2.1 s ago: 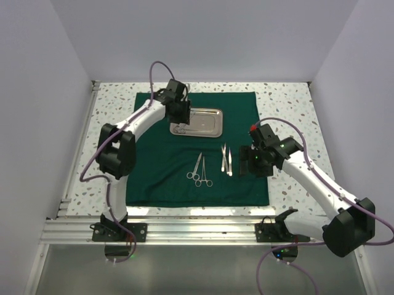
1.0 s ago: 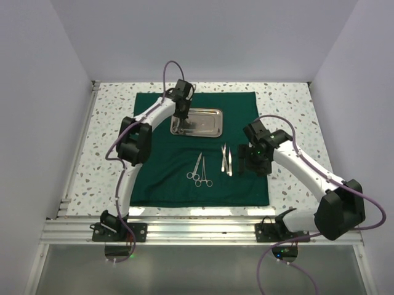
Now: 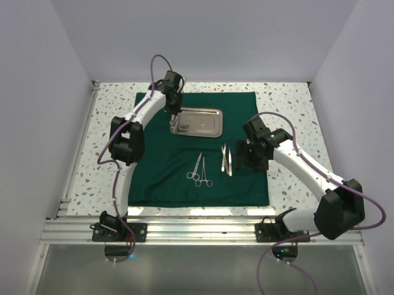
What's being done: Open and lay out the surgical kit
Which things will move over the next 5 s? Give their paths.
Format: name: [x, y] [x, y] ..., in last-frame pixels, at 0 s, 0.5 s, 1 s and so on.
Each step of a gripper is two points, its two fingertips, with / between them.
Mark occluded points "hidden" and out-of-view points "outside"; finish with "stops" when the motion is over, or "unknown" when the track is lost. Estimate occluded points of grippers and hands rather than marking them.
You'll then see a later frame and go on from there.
steel scissors: [175, 120] [175, 121] [172, 142] stops
steel scalpel handle: [183, 128] [179, 126] [177, 131] [177, 132] [177, 132] [177, 132] [177, 132] [177, 131] [174, 130] [172, 126] [166, 153]
steel scalpel handle: [192, 131] [191, 131] [186, 134] [187, 139] stops
robot's left gripper: [177, 114]/[177, 114] [176, 114]/[186, 114] [178, 122]/[188, 122] [166, 137]/[175, 137] [165, 127]/[176, 127] [182, 107]/[191, 110] [184, 122]/[193, 127] [178, 126]/[186, 131] [177, 127]/[177, 127] [177, 124]/[177, 124] [167, 153]/[167, 153]
robot's right gripper: [236, 169]/[253, 171] [236, 172]/[253, 173] [238, 173]/[255, 174] [238, 175]/[255, 175] stops

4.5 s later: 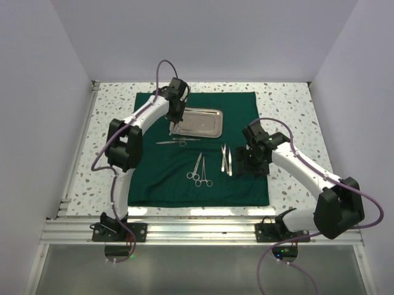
steel tray: [197, 122] [197, 122] [197, 122] [197, 122] [197, 122] [197, 122] [197, 121] [197, 121] [196, 116] stops
steel scalpel handle: [172, 126] [166, 155] [161, 176] stops
robot's left gripper: [177, 122]/[177, 122] [163, 163]/[166, 164] [169, 141]/[178, 143] [179, 138]/[186, 142] [186, 134]/[192, 138] [190, 134]/[196, 138] [193, 143]/[199, 147] [199, 137]/[204, 141] [191, 130]/[196, 133] [187, 135]/[192, 139] [187, 131]/[192, 134]

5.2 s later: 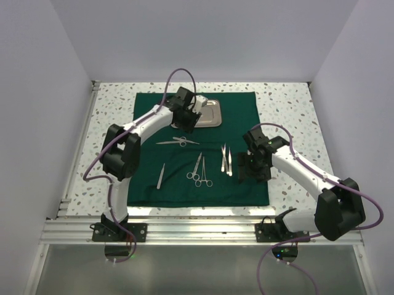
steel scalpel handle: [186, 141] [186, 141] [186, 141] [187, 139] [190, 136] [192, 131] [191, 129] [191, 130] [190, 129] [186, 128] [180, 129]
robot's left gripper: [187, 129]/[192, 132] [186, 139]/[190, 142] [186, 140]/[190, 144] [187, 136]/[191, 140] [192, 134]/[196, 138] [198, 126]/[203, 130] [198, 127]/[198, 127] [188, 128]/[196, 133] [192, 128]/[193, 129] [191, 127]/[191, 127] [182, 125]/[182, 125]

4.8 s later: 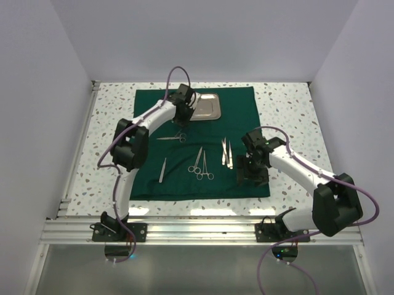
steel scissors: [172, 138] [172, 138] [172, 138] [172, 138] [172, 138] [172, 138] [172, 137] [172, 136] [174, 132] [183, 130] [183, 130]
steel scalpel handle: [182, 129] [176, 134] [164, 162] [159, 171] stops
robot's left gripper: [184, 127]/[184, 127] [179, 129]/[179, 129] [161, 156]/[161, 156] [163, 142]/[176, 143] [167, 135]/[179, 138] [171, 133]/[182, 135] [178, 135]/[180, 135] [180, 134]/[180, 134] [176, 115]/[176, 115] [198, 149]/[201, 150] [186, 125]/[194, 126]

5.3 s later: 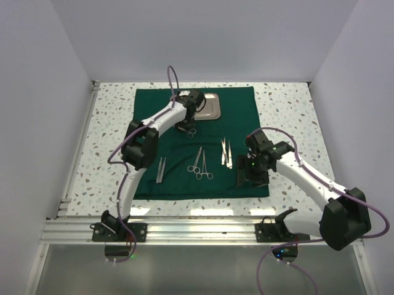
steel scissors: [183, 130] [184, 129] [183, 127] [182, 125] hidden [187, 136] [187, 136] [186, 135] [184, 135] [181, 133] [197, 167]
robot's left gripper: [177, 128]/[186, 127] [178, 129]/[184, 128] [179, 129]/[180, 129] [180, 128]/[181, 128] [199, 136]/[199, 136] [190, 136]/[197, 137] [184, 131]/[190, 132] [187, 135]/[191, 136] [187, 134]/[188, 135] [182, 132]/[183, 133] [196, 159]/[200, 159]
robot's right gripper: [236, 185]/[252, 186] [236, 187]/[252, 187] [236, 187]/[252, 187] [234, 186]/[249, 186] [233, 185]/[248, 186] [233, 187]/[248, 187] [235, 186]/[250, 187] [233, 184]/[248, 187] [232, 184]/[247, 186] [231, 183]/[247, 185] [230, 178]/[245, 180]

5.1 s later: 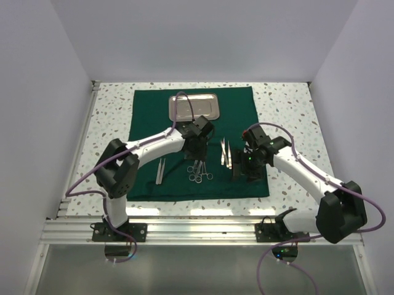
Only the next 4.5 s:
steel tray: [194, 108] [194, 108] [194, 108] [194, 108] [194, 108] [194, 108] [195, 115] stops
steel scalpel handle: [174, 109] hidden [174, 109] [174, 109] [174, 109] [174, 110] [175, 118] [174, 117] [161, 144] [161, 172]
robot's left gripper: [195, 159]/[202, 160] [186, 121]/[197, 121] [172, 111]/[181, 111] [174, 105]/[184, 105] [175, 101]/[177, 101] [176, 102]/[177, 102] [179, 110]/[179, 110] [179, 105]/[179, 105] [163, 125]/[163, 125] [160, 160]/[167, 160]
robot's right gripper: [231, 180]/[246, 181] [233, 182]/[249, 184] [231, 178]/[247, 179] [229, 172]/[244, 173] [228, 173]/[244, 174] [227, 174]/[242, 175] [226, 175]/[241, 176] [226, 176]/[240, 178] [225, 171]/[241, 173] [223, 164]/[243, 165]

